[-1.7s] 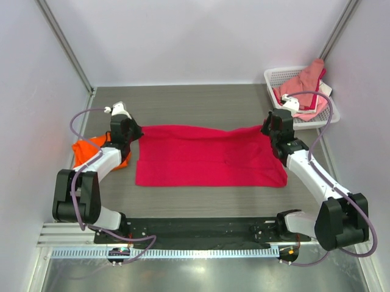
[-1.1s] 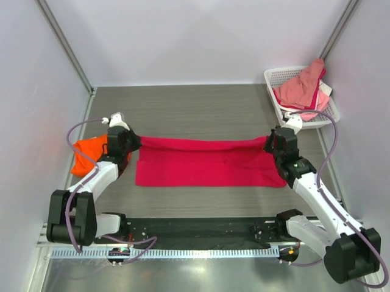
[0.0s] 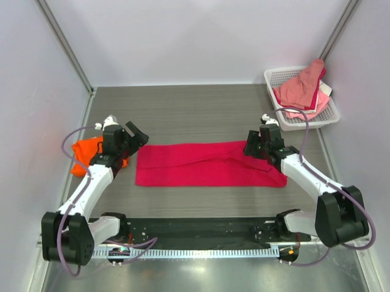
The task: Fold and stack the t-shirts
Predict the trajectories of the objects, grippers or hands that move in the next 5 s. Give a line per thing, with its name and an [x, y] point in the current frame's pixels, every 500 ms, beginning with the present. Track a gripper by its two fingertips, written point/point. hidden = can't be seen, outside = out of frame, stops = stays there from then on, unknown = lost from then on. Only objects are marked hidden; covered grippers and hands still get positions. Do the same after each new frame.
robot's left gripper: [135, 147]/[148, 137] [174, 143]/[189, 138] [201, 145]/[215, 141] [217, 145]/[229, 143] [218, 146]/[230, 144] [215, 148]/[228, 147] [217, 151]/[231, 154] [229, 151]/[243, 158] [229, 155]/[241, 161] [234, 158]/[243, 164] [233, 161]/[234, 161]
robot's right gripper: [244, 150]/[256, 152] [236, 151]/[248, 152] [239, 153]/[239, 153] [235, 157]/[244, 159] [240, 148]/[246, 150] [229, 165]/[238, 167] [252, 146]/[261, 150] [257, 156]/[261, 158] [257, 160]/[265, 163] stops

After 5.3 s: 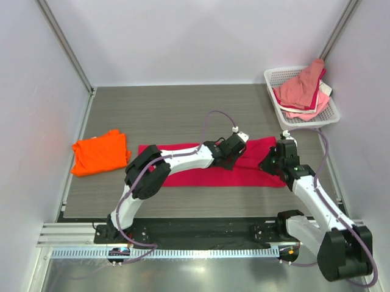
robot's left gripper: [229, 164]/[229, 164] [224, 156]/[236, 163] [235, 151]/[244, 156] [238, 163]/[238, 163] [234, 168]/[235, 168] [235, 173]/[242, 178] [221, 150]/[228, 152] [230, 149]/[237, 150] [233, 149]/[240, 150] [233, 148]/[240, 149] [231, 146]/[238, 147]
robot's right gripper: [259, 165]/[260, 165] [256, 157]/[264, 161] [254, 153]/[260, 156] [253, 161]/[253, 161] [253, 164]/[258, 167] [248, 153]/[252, 156] [240, 151]/[242, 152] [242, 166]/[243, 166] [254, 175]/[254, 175] [250, 159]/[252, 160] [257, 172]/[257, 172]

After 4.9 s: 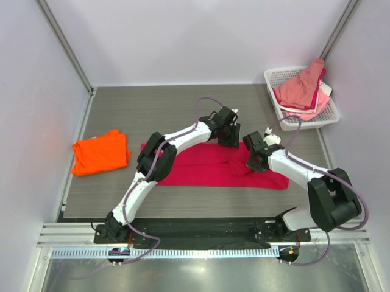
crimson t-shirt: [213, 164] [212, 162] [205, 160] [198, 158] [192, 154] [190, 142] [189, 138] [196, 141] [208, 147] [211, 149] [211, 149]
robot's left gripper: [231, 147]/[238, 147] [229, 144]/[236, 145] [212, 137]/[224, 135] [188, 136]/[208, 133] [154, 165]/[175, 163] [165, 179]/[182, 184] [158, 181]/[170, 184] [159, 185]/[159, 185] [226, 192]/[238, 196] [193, 194]/[210, 197] [185, 204]/[195, 205]
robot's right gripper: [253, 167]/[254, 167] [260, 184]/[261, 186] [252, 170]/[265, 180] [244, 159]/[256, 169] [240, 139]/[243, 141] [233, 118]/[244, 127] [241, 123]/[253, 131] [244, 128]/[256, 136] [260, 139]/[274, 148] [242, 176]/[251, 181] [231, 198]/[239, 201]

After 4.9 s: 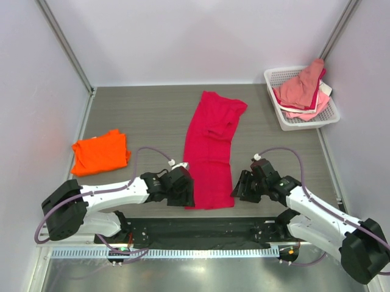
crimson t-shirt: [211, 149] [211, 149] [211, 149] [212, 146] [213, 142] [214, 139] [215, 135] stops
robot's left gripper: [183, 204]/[194, 205] [189, 205]/[196, 205] [184, 205]/[193, 204] [188, 208]/[188, 208] [185, 200]/[185, 200] [193, 160]/[193, 160] [197, 141]/[198, 141] [192, 129]/[201, 125] [179, 155]/[193, 149] [184, 163]/[193, 159] [190, 165]/[192, 164]
robot's right gripper: [231, 195]/[240, 198] [229, 204]/[234, 205] [230, 205]/[231, 205] [228, 209]/[229, 209] [230, 197]/[230, 197] [237, 162]/[237, 162] [238, 146]/[238, 147] [230, 132]/[245, 138] [232, 155]/[241, 159] [230, 166]/[233, 167] [230, 167]/[230, 167]

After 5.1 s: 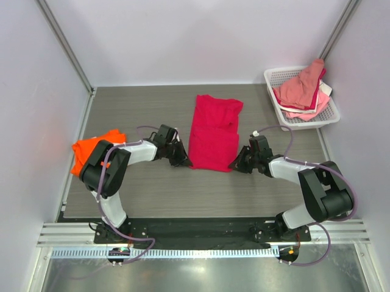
crimson t-shirt: [215, 133] [212, 147] [210, 154] [208, 146] [208, 140] stops
folded orange t-shirt: [101, 153] [101, 153] [101, 153] [101, 153] [101, 153] [101, 153] [101, 153] [106, 152] [131, 149] [141, 147] [143, 147]
robot's left gripper: [192, 165]/[192, 165] [190, 177]/[190, 177] [189, 178]/[189, 178] [185, 145]/[185, 145] [187, 123]/[189, 121] [173, 137]/[186, 128] [132, 143]/[148, 139] [119, 152]/[124, 151] [148, 145]/[148, 145] [162, 138]/[181, 133] [184, 130]/[194, 126]
robot's right gripper: [230, 167]/[230, 167] [234, 173]/[235, 173] [240, 172]/[240, 172] [231, 139]/[231, 139] [229, 122]/[234, 125] [230, 128]/[240, 134] [222, 133]/[233, 138] [221, 132]/[231, 137] [224, 131]/[233, 136] [225, 128]/[235, 133] [225, 126]/[231, 129]

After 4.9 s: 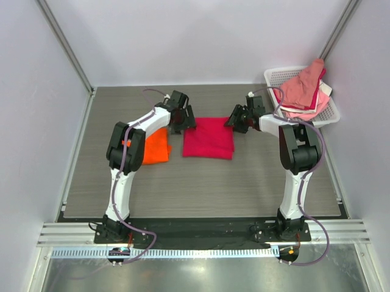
crimson t-shirt: [208, 138] [208, 136] [199, 140] [171, 144] [142, 149] [141, 145] [143, 145] [143, 145] [143, 145] [139, 145] [104, 156]
folded orange t-shirt: [143, 147] [143, 147] [143, 147] [143, 147] [143, 147] [143, 147] [143, 147] [143, 147] [143, 147] [139, 147] [107, 156]
robot's left gripper: [181, 132]/[195, 128] [191, 126]/[191, 126] [183, 129]/[183, 129] [137, 137]/[137, 137] [114, 143]/[114, 142] [115, 140]/[117, 137] [111, 138]/[124, 125] [146, 129]/[164, 122] [174, 140]/[189, 136] [163, 142]/[176, 138] [136, 149]/[151, 140]
robot's right gripper: [225, 126]/[232, 130] [226, 127]/[227, 127] [216, 128]/[217, 128] [182, 136]/[182, 136] [159, 133]/[159, 133] [157, 125]/[157, 126] [161, 125]/[172, 127] [190, 114]/[199, 117] [215, 107]/[223, 111] [218, 108]/[226, 112] [223, 107]/[233, 112]

